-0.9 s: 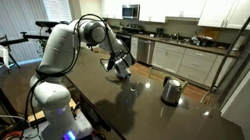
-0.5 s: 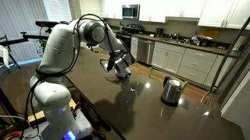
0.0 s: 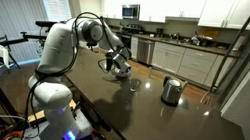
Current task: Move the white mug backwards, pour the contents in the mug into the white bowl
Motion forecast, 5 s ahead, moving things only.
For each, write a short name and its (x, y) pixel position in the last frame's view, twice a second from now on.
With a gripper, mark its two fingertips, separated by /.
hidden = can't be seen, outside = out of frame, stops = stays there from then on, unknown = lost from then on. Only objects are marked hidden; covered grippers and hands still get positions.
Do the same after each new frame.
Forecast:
white mug: (114, 67) (110, 67) (110, 68) (111, 69) (111, 69) (109, 69) (107, 69) (103, 69) (100, 69) stops
gripper: (105, 55)/(105, 54) (102, 60)/(102, 59) (104, 64)/(103, 63) (105, 67)/(104, 66) (106, 68)/(105, 67) (106, 69)/(105, 68) (102, 72)/(101, 71) (97, 74)/(96, 73) (100, 73)/(98, 73) (103, 70)/(97, 69) (110, 65)/(102, 63)

